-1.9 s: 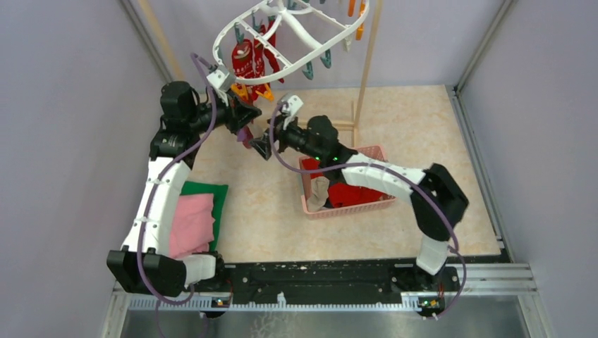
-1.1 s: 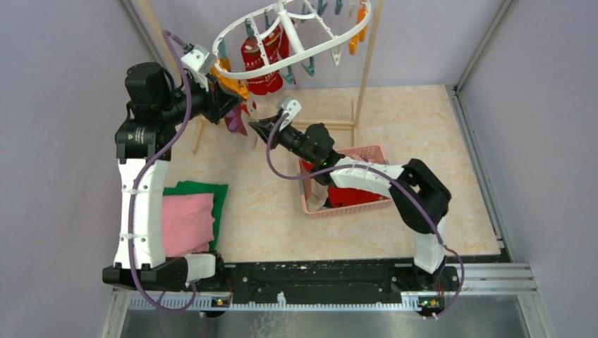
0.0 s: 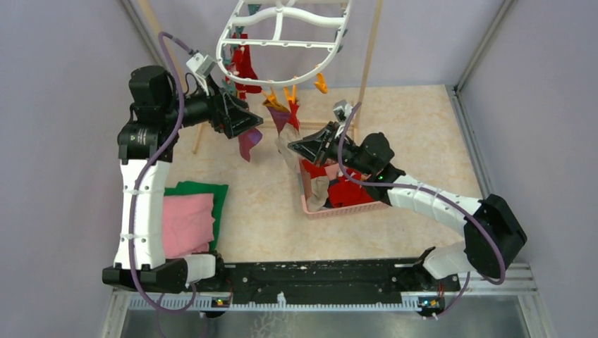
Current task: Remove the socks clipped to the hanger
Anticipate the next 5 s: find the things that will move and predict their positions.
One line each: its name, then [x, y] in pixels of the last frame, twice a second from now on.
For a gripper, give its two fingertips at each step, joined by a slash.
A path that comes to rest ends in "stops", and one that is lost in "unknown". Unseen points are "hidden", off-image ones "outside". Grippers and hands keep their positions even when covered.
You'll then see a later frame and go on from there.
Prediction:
beige sock with red cuff: [290, 142] [279, 143] [280, 143] [285, 142] [286, 144] [284, 143] [286, 146] [288, 147] [286, 147] [292, 177] [309, 189]
maroon sock with mustard cuff: [279, 123] [260, 122] [261, 130] [265, 124] [265, 133] [264, 127] [264, 128] [265, 128] [261, 127] [265, 124] [268, 123]
maroon sock with mustard cuff: [246, 131] [246, 115] [245, 118] [241, 121] [236, 116] [234, 116] [234, 116] [235, 116] [234, 116] [238, 115] [239, 115]
red patterned sock: [239, 69] [242, 72] [239, 73] [231, 74] [238, 72] [237, 71] [237, 71] [238, 72] [237, 73] [241, 81] [241, 88]
red patterned sock: [249, 65] [258, 58] [256, 62] [246, 65] [259, 60] [257, 58] [256, 59] [256, 59] [255, 62] [255, 64] [253, 68]
robot's left gripper: [248, 105]/[262, 118] [266, 120]/[276, 132] [270, 123]/[280, 134] [275, 125]/[283, 132] [285, 134]/[285, 134] [281, 135]/[281, 135] [282, 137]/[282, 137] [284, 137]/[284, 137] [285, 137]/[285, 137] [293, 164]/[293, 164] [316, 180]/[316, 180]
robot's right gripper: [289, 143]/[289, 143] [279, 151]/[279, 151] [280, 155]/[280, 155] [283, 155]/[283, 155] [284, 158]/[283, 154] [283, 126]/[299, 106] [263, 100]/[284, 87] [258, 103]/[276, 92] [263, 90]/[267, 88] [270, 89]/[273, 87] [271, 88]/[275, 85]

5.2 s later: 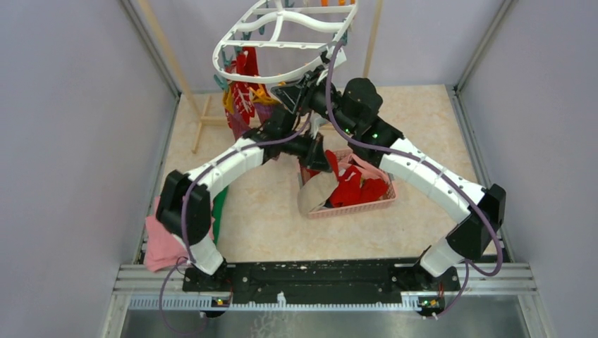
beige sock with red cuff: [320, 185] [334, 181] [325, 189] [323, 191] stops
maroon sock with mustard cuff: [267, 124] [267, 122] [271, 126] [276, 128] [280, 131] [283, 136] [280, 135] [282, 138] [287, 142] [299, 141] [305, 145]
maroon sock with mustard cuff: [237, 116] [241, 117] [240, 122] [242, 122] [243, 121] [248, 123] [250, 124] [249, 124] [249, 125] [252, 129] [255, 124]
robot's left gripper: [332, 170]/[332, 170] [347, 170]/[349, 172] [340, 179]/[350, 199] [321, 194]/[320, 222] [272, 165]/[279, 192] [257, 137]/[270, 151] [269, 117]/[276, 131] [276, 123]/[276, 123] [281, 129]/[281, 129] [293, 128]/[293, 128] [299, 133]/[299, 133]
robot's right gripper: [272, 89]/[276, 86] [273, 90]/[277, 88] [274, 91]/[277, 89] [286, 91]/[289, 89] [286, 91]/[290, 90] [289, 90]/[292, 88] [287, 98]/[291, 96] [284, 108]/[296, 99] [285, 154]/[301, 135] [288, 152]/[306, 132] [284, 114]/[304, 92]

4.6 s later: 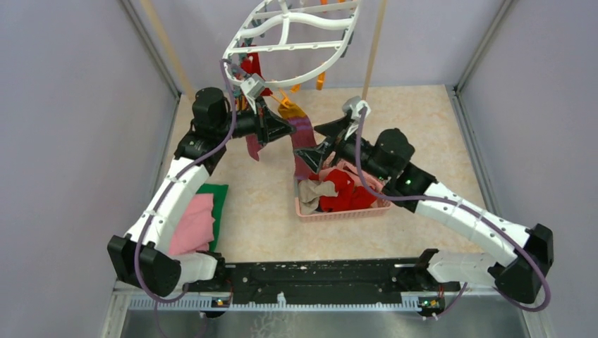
maroon sock with mustard cuff: [301, 140] [306, 146] [305, 147] [302, 149] [301, 149] [299, 148] [297, 147] [307, 158] [323, 172] [338, 182] [341, 184]
red patterned sock: [248, 88] [248, 86] [247, 86] [246, 86] [246, 86] [246, 87] [245, 91] [244, 96] [244, 99] [245, 103] [245, 105]
red patterned sock: [257, 74] [259, 70] [258, 70] [256, 69] [255, 69] [255, 71] [253, 76] [253, 81] [255, 83] stops
robot's left gripper: [296, 128]/[296, 128] [299, 134]/[299, 134] [297, 136]/[297, 136] [295, 137]/[295, 137] [295, 137]/[295, 137] [295, 135]/[295, 135] [292, 135]/[292, 135] [304, 170]/[304, 170] [337, 172]/[337, 172] [368, 163]/[368, 163] [363, 173]/[363, 173]
robot's right gripper: [294, 148]/[313, 128] [277, 109]/[297, 89] [269, 112]/[288, 98] [276, 98]/[289, 90] [272, 103]/[284, 96] [272, 93]/[276, 91] [271, 91]/[274, 89] [282, 89]/[285, 87] [282, 89]/[285, 87] [286, 90]/[289, 88] [289, 92]/[292, 91]

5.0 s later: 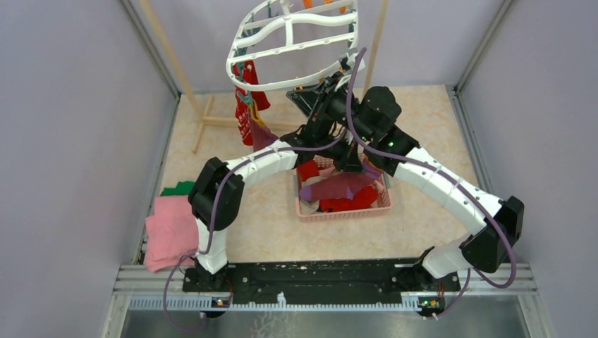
white round clip hanger: [293, 36] [296, 38] [300, 38] [304, 38] [306, 38] [304, 39] [302, 39] [302, 39] [310, 39] stops
maroon sock with mustard cuff: [263, 134] [263, 133] [267, 132] [272, 131] [274, 132] [270, 137] [267, 141] [270, 143] [292, 145] [291, 135] [294, 144]
red patterned sock: [245, 105] [247, 105] [251, 103] [255, 102] [257, 100] [254, 97] [251, 94] [251, 94] [264, 100] stops
red patterned sock: [256, 86] [259, 84] [263, 83] [267, 82] [268, 81] [266, 79] [263, 78] [263, 79] [271, 84] [261, 86] [265, 90]
robot's left gripper: [365, 170]/[365, 170] [343, 178]/[351, 189] [331, 178]/[337, 201] [286, 168]/[289, 194] [252, 139]/[264, 157] [259, 120]/[266, 131] [264, 131]/[264, 131] [262, 133]/[262, 133] [292, 141]/[292, 141] [293, 143]/[293, 143] [291, 150]/[291, 150]
robot's right gripper: [288, 92]/[292, 90] [289, 93]/[292, 92] [297, 90]/[300, 88] [303, 90]/[307, 89] [301, 94]/[304, 92] [298, 99]/[300, 97] [290, 106]/[302, 96] [291, 146]/[308, 131] [295, 156]/[313, 138] [287, 129]/[308, 110] [287, 128]/[289, 126]

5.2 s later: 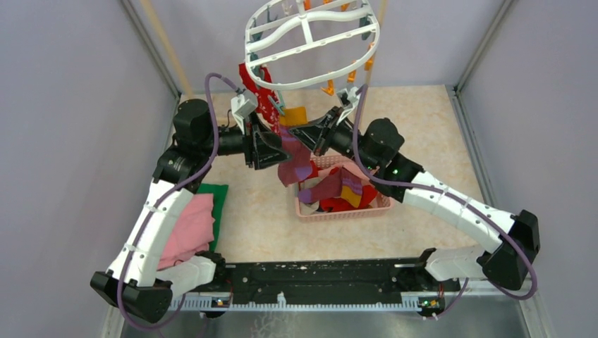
maroon sock with mustard cuff: [295, 147] [325, 143] [327, 144] [316, 147] [306, 150] [299, 153] [297, 153] [297, 153] [296, 153] [296, 153] [297, 160]
red patterned sock: [263, 99] [259, 101] [261, 112] [262, 105] stops
robot's left gripper: [289, 144]/[292, 156] [281, 137]/[291, 156] [268, 119]/[282, 136] [284, 152]/[291, 169] [292, 148]/[295, 161] [294, 156]/[294, 156] stops
robot's right gripper: [290, 127]/[290, 127] [316, 116]/[316, 116] [326, 117]/[327, 116] [303, 129]/[303, 129] [293, 129]/[293, 128] [289, 134]/[294, 130] [300, 136]/[320, 125] [270, 125]/[293, 112] [270, 106]/[286, 95] [271, 102]/[281, 95] [274, 91]/[279, 88]

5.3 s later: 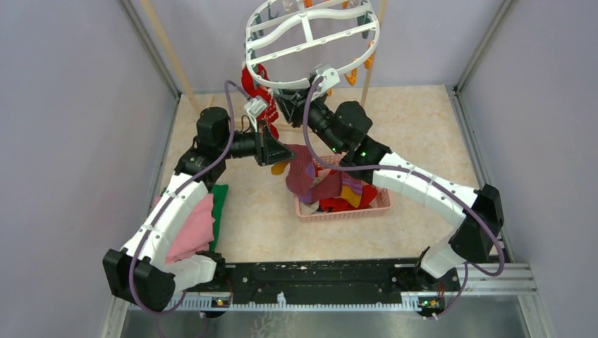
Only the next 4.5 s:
white round clip hanger: [312, 40] [310, 40] [308, 41] [308, 41] [305, 40] [302, 40] [300, 40] [299, 41] stops
maroon sock with mustard cuff: [297, 171] [308, 182] [323, 189] [335, 190] stops
red patterned sock: [262, 104] [258, 108] [257, 106] [255, 111] [256, 112] [257, 113] [260, 115] [263, 119] [266, 120] [272, 125]
red patterned sock: [262, 93] [261, 99] [264, 104] [264, 106] [266, 108] [269, 110] [272, 112] [274, 114] [277, 115] [280, 118]
robot's left gripper: [296, 154]/[296, 154] [315, 168]/[315, 168] [344, 178]/[344, 178] [372, 182]/[372, 182] [353, 186]/[362, 199] [320, 191]/[320, 212] [273, 156]/[274, 180] [253, 134]/[259, 151] [265, 118]/[267, 135] [274, 118]/[276, 128]
robot's right gripper: [276, 93]/[281, 90] [286, 89]/[291, 86] [288, 93]/[292, 90] [290, 94]/[295, 92] [292, 94]/[297, 92] [302, 94]/[306, 92] [307, 95]/[311, 93] [310, 95]/[314, 93] [310, 99]/[314, 98] [311, 101]/[315, 99]

